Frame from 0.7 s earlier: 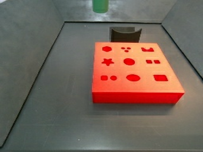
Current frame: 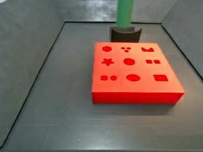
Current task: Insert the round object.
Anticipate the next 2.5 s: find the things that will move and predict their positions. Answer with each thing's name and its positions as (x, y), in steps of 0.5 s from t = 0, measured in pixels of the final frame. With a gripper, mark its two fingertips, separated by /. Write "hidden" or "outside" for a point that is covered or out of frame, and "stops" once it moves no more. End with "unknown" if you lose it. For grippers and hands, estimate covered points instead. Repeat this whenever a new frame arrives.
green cylinder peg: (125, 9) (135, 20) (140, 31) (139, 41) (135, 46) (131, 51)
gripper: outside (144, 16)/(127, 17) (148, 24)/(133, 24) (148, 37)/(135, 37) (142, 43)/(128, 42) (138, 51)/(125, 50)

